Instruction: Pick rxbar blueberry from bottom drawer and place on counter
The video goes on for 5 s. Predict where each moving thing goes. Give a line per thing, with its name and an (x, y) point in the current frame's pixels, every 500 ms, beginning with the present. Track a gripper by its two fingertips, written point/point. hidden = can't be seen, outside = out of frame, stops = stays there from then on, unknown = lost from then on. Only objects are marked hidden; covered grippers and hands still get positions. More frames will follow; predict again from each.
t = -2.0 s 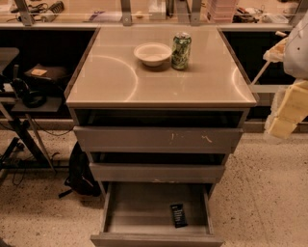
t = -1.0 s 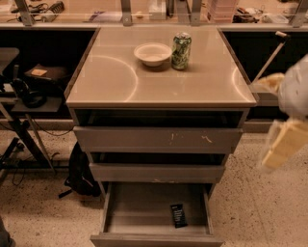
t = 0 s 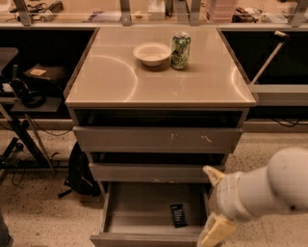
robot gripper: (204, 168)/(200, 245) (196, 176)/(194, 245) (189, 185)/(189, 245) (183, 182)/(185, 239) (180, 157)/(181, 213) (189, 158)/(189, 213) (212, 157)/(208, 208) (220, 159)/(215, 208) (225, 167)/(220, 213) (228, 179)/(223, 219) (231, 191)/(226, 226)

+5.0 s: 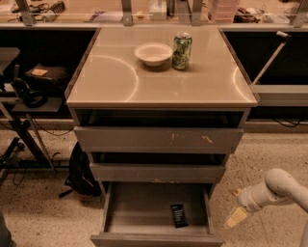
robot gripper: (231, 191)/(226, 226) (226, 197)/(223, 231) (220, 203)/(219, 235) (216, 206)/(216, 236) (211, 208)/(212, 237) (207, 207)/(211, 236) (202, 206)/(207, 236) (194, 199)/(199, 232) (195, 198)/(194, 231) (196, 198)/(191, 230) (195, 197)/(190, 229)

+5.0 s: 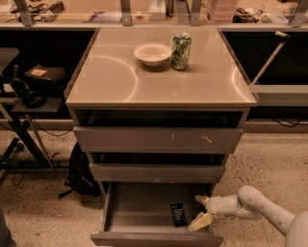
robot gripper: (195, 197)/(190, 229) (194, 198)/(183, 230) (192, 195)/(177, 226) (194, 198)/(174, 227) (192, 199)/(170, 225) (189, 199)/(165, 223) (187, 199)/(160, 220) (188, 200)/(160, 220) (185, 203)/(157, 224) (184, 204)/(155, 223) (182, 205)/(153, 222)

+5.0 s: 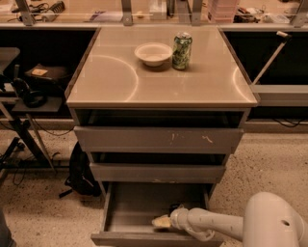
dark blue rxbar snack bar: (179, 215) (179, 215) (179, 215) (179, 214) (180, 214) (179, 213) (186, 205) (195, 197) (204, 189) (206, 189) (211, 189)
robot gripper: (182, 205)/(153, 222) (187, 203)/(156, 214) (189, 203)/(160, 210) (188, 202)/(165, 208) (186, 202)/(174, 205) (181, 201)/(175, 203) (186, 195)/(183, 196) (196, 190)/(193, 191) (206, 185)/(204, 187) (208, 185)/(205, 186) (214, 182)/(210, 183)

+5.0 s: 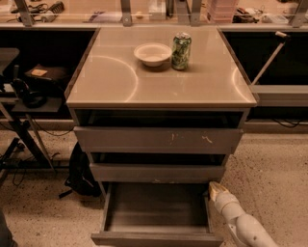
dark blue rxbar snack bar: (211, 189) (212, 188) (214, 190) (220, 194) (230, 200) (231, 174) (233, 148) (228, 101) (215, 62) (197, 58) (205, 54)
robot gripper: (214, 182)/(210, 183) (214, 181)/(210, 182) (217, 183)/(214, 184) (225, 187)/(221, 188) (238, 194)/(233, 194) (241, 167)/(236, 167) (244, 140)/(239, 140) (238, 86)/(233, 86) (220, 42)/(215, 42) (202, 37)/(197, 37) (209, 34)/(204, 34)

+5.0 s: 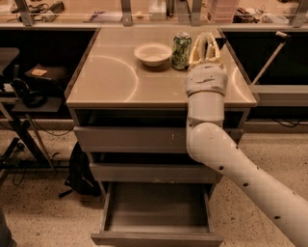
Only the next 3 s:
dark blue rxbar snack bar: (205, 54) (220, 53) (230, 61) (221, 74) (221, 75) (219, 76) (212, 78)
robot gripper: (209, 34)/(204, 34) (224, 33)/(219, 33) (233, 41)/(229, 42) (231, 52)/(226, 53) (230, 54)/(225, 55) (236, 52)/(218, 59) (257, 45)/(197, 71)

